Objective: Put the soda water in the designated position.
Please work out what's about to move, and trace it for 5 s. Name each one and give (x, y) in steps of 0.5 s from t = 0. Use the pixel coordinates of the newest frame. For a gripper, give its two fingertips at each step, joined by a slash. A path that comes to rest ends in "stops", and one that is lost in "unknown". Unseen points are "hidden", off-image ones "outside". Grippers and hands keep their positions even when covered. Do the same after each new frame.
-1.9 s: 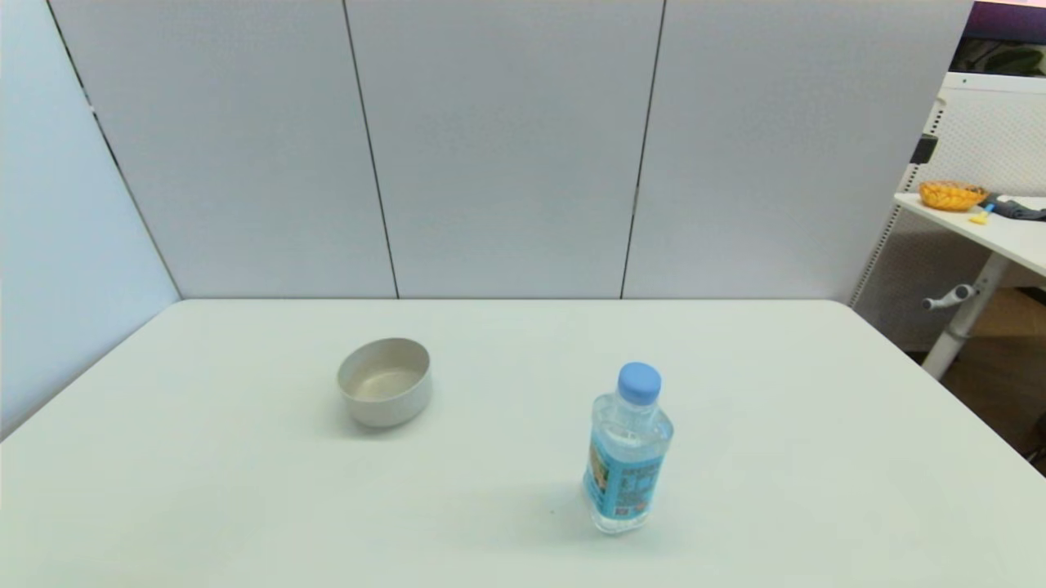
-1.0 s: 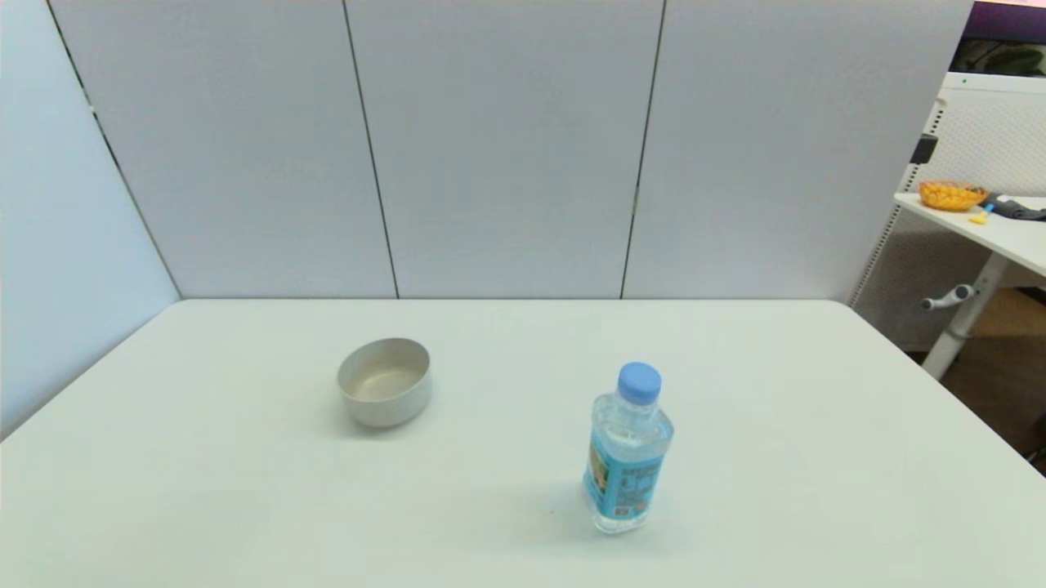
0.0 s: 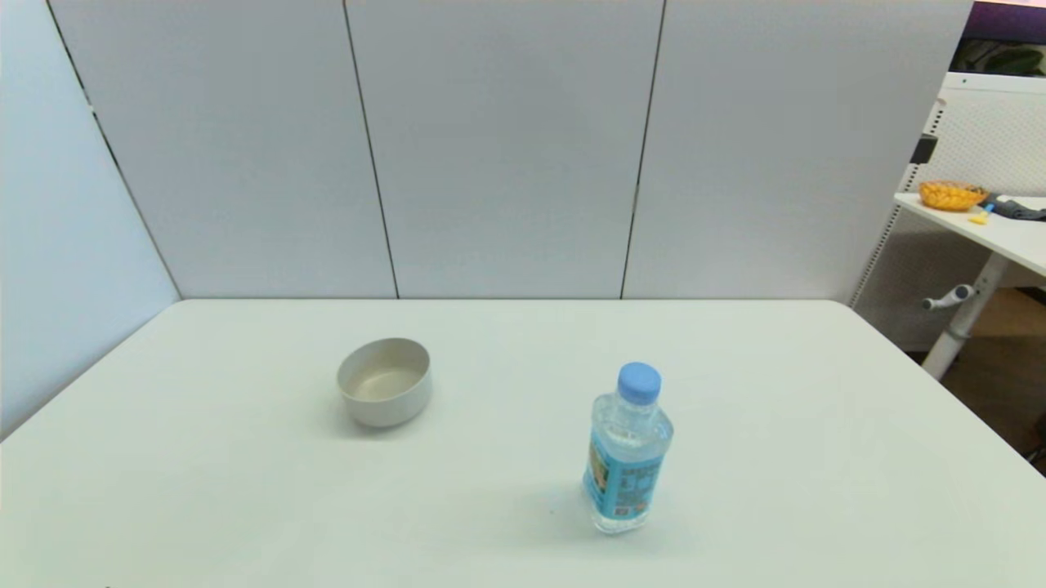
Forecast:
clear soda water bottle with blue cap and label: (628, 452) (628, 452) (628, 452) (628, 452) (640, 447) (642, 446) (642, 446) (642, 446) (642, 446) (640, 438) (620, 403)
robot's left gripper: outside (265, 396)/(322, 522) (475, 384)/(533, 503) (583, 410)/(651, 533) (623, 421)/(698, 545) (612, 409)/(684, 519) (629, 383)/(700, 478) (640, 380)/(709, 471) (644, 379)/(714, 468) (656, 394)/(702, 454) (667, 404)/(701, 447)

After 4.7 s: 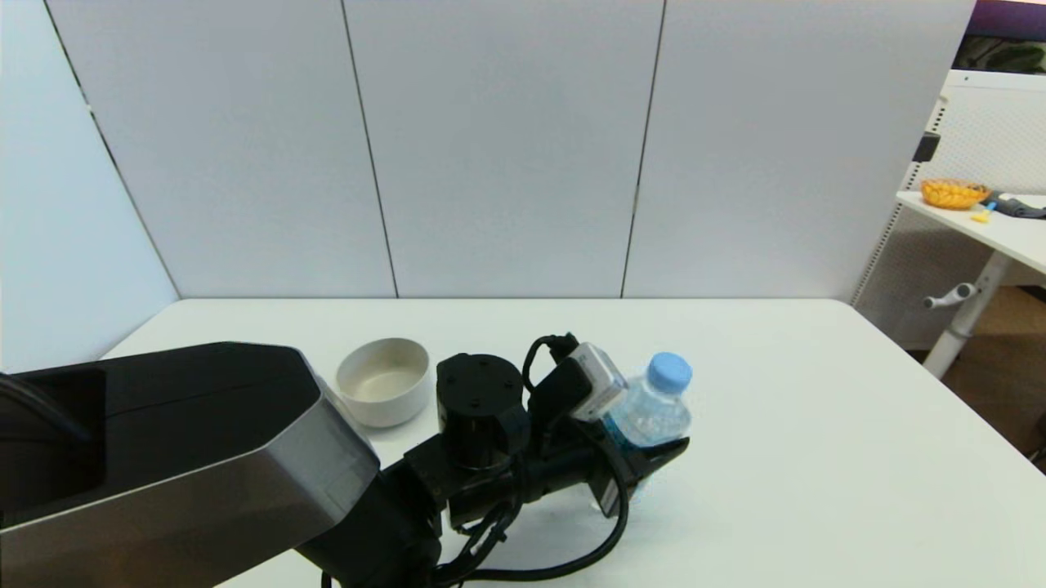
clear soda water bottle with blue cap and label: (639, 434) (610, 387) (567, 332) (432, 230) (363, 231) (357, 257) (369, 266) (388, 276) (407, 286) stops
robot's left gripper: (661, 400)/(698, 447) (669, 399)/(703, 443) (585, 301)/(618, 331) (443, 199)/(473, 213) (371, 207)/(397, 217) (368, 232)/(388, 242) (379, 239)/(396, 251) (413, 254)/(428, 265) (423, 265)/(437, 276) stops

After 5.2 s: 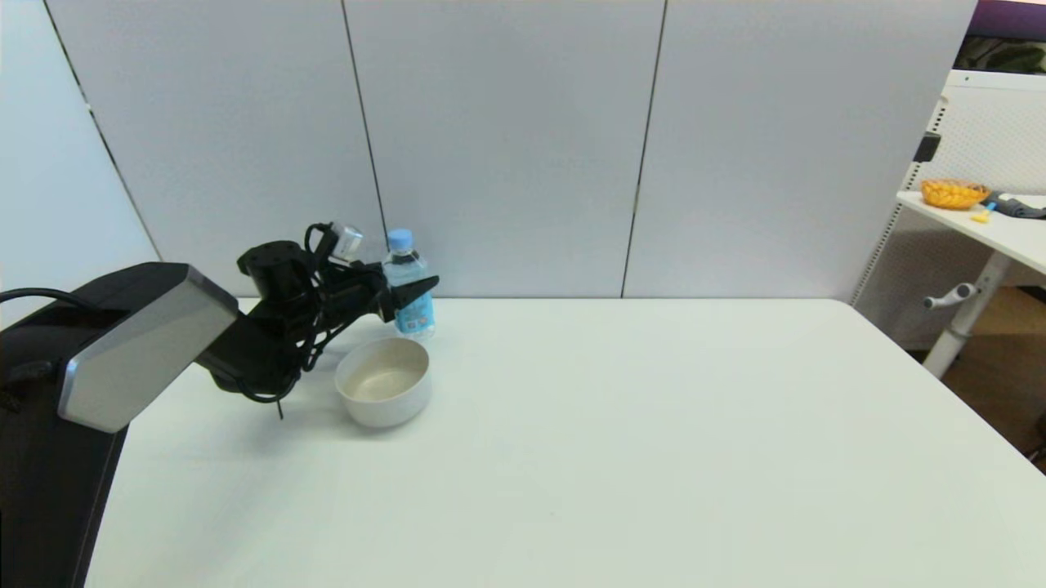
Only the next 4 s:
robot's left gripper: (417, 258)/(441, 276) (401, 238)/(431, 260) (322, 234)/(363, 262) (128, 261)/(212, 291) outside/(86, 457) outside outside outside outside

